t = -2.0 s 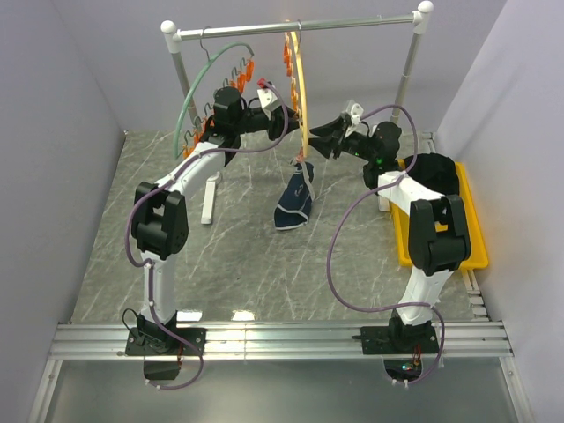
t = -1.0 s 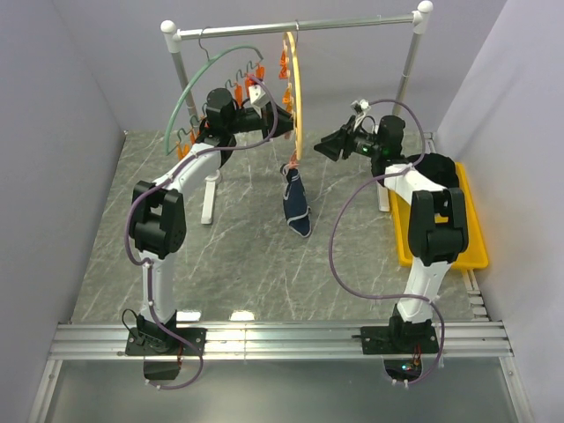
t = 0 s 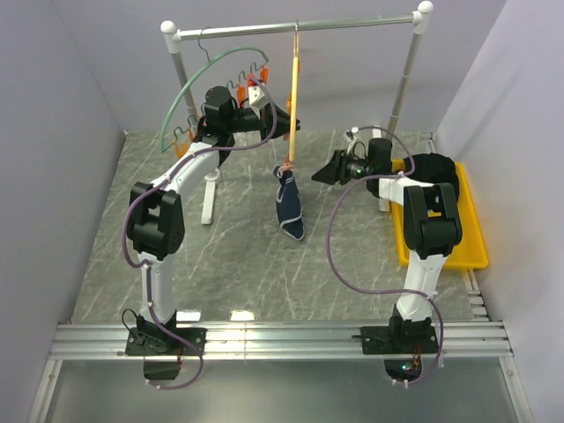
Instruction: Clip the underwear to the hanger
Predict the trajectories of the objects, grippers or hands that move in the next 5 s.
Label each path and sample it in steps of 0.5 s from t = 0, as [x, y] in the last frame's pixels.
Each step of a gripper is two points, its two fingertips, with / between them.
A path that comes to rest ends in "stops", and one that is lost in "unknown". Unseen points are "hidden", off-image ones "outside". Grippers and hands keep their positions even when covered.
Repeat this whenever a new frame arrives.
robot's right gripper: [312, 177]/[318, 176] [305, 187]/[311, 194] [290, 187]/[292, 199] [293, 194]/[293, 195] [301, 186]/[300, 199] [287, 184]/[286, 198] [297, 191]/[298, 201] [292, 209]/[294, 216] [306, 188]/[310, 189] [290, 188]/[290, 199] [293, 186]/[293, 187]

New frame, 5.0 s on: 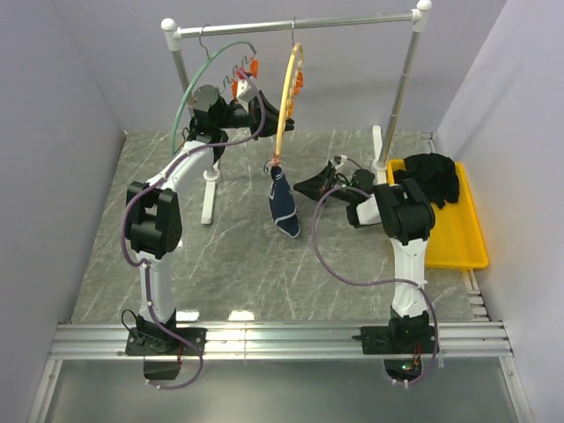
navy underwear with white trim: [283, 202] [279, 207] [281, 205] [279, 205] [279, 205] [279, 205] [279, 204] [277, 207] [274, 210] [272, 210] [268, 213]
robot's right gripper: [294, 187]/[294, 187] [296, 170]/[294, 185] [281, 179]/[280, 196] [301, 177]/[301, 179] [288, 182]/[286, 201] [280, 178]/[277, 197] [294, 165]/[289, 183] [289, 178]/[289, 187] [295, 201]/[292, 192] [275, 194]/[269, 182] [274, 209]/[269, 201]

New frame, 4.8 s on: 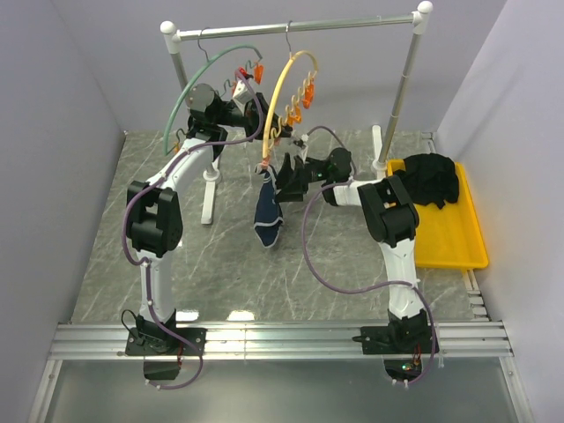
navy underwear with white trim: [269, 211] [267, 216] [274, 205] [288, 201] [294, 190] [292, 191] [297, 199] [301, 198] [294, 201] [281, 202] [291, 200]
yellow arched clip hanger: [287, 102] [286, 102] [283, 101] [283, 95] [283, 92] [285, 93] [280, 95] [273, 94] stops
robot's left gripper: [291, 132]/[291, 134] [291, 131]/[291, 134] [289, 130]/[288, 132] [289, 120]/[289, 122] [287, 119]/[288, 121] [287, 121]/[287, 123] stops
robot's right gripper: [272, 200]/[267, 190] [274, 211]/[271, 206] [283, 208]/[283, 208] [295, 197]/[295, 197] [305, 181]/[305, 181] [310, 175]/[310, 175] [314, 187]/[314, 187] [312, 192]/[313, 189] [314, 196]/[315, 194] [309, 195]/[311, 187] [302, 184]/[303, 174]

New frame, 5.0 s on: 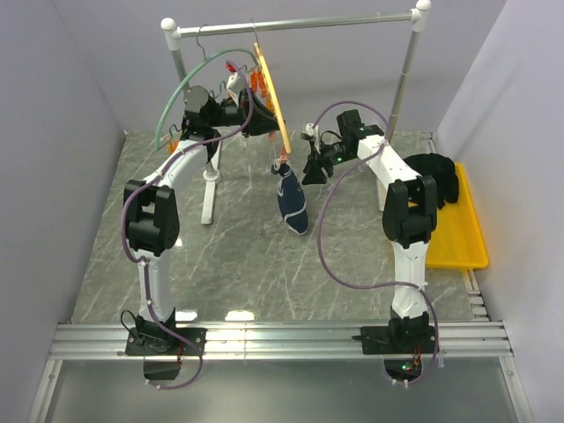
navy underwear with white trim: [292, 200] [283, 199] [282, 200] [278, 202] [285, 204] [292, 198] [299, 190] [295, 180] [288, 171] [285, 165] [282, 164]
robot's left gripper: [284, 124]/[284, 126] [284, 123]/[284, 125] [284, 123]/[284, 125] [284, 122]/[284, 124] [284, 122]/[284, 124] [284, 122]/[284, 124] [285, 112]/[285, 114] [290, 121]/[291, 123] [293, 121]/[293, 123] [290, 115]/[291, 116] [289, 113]/[289, 114]
robot's right gripper: [302, 184]/[303, 173] [299, 191]/[297, 179] [294, 193]/[291, 178] [281, 203]/[273, 188] [280, 205]/[280, 205] [311, 192]/[311, 192] [323, 186]/[323, 186] [310, 166]/[310, 166] [293, 150]/[293, 150] [281, 134]/[281, 134] [275, 134]/[275, 134]

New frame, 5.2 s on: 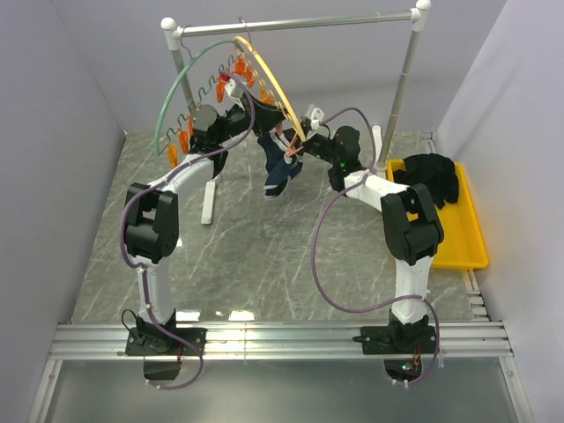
navy underwear with white trim: [281, 163] [283, 161] [281, 162] [280, 162] [279, 160] [277, 158] [277, 155] [277, 156] [286, 161] [262, 173] [268, 170]
yellow arched clip hanger: [269, 88] [269, 89] [268, 88] [268, 87] [267, 86] [268, 84] [274, 83] [277, 83] [277, 86] [261, 94] [259, 94]
robot's left gripper: [288, 112]/[289, 113] [286, 113]/[288, 114] [286, 111]/[287, 113] [286, 111]/[287, 112] [285, 109]/[286, 111] [285, 105]/[287, 109] [281, 102]/[287, 112] [273, 101]/[285, 118] [264, 110]/[279, 131] [257, 127]/[273, 145] [236, 127]/[259, 142]
robot's right gripper: [271, 134]/[271, 134] [275, 133]/[275, 133] [275, 132]/[275, 132] [274, 131]/[274, 131] [274, 130]/[274, 130] [273, 128]/[273, 128] [271, 125]/[271, 125] [274, 123]/[274, 123] [287, 131]/[289, 129] [301, 141]/[310, 132] [326, 142]/[343, 127]

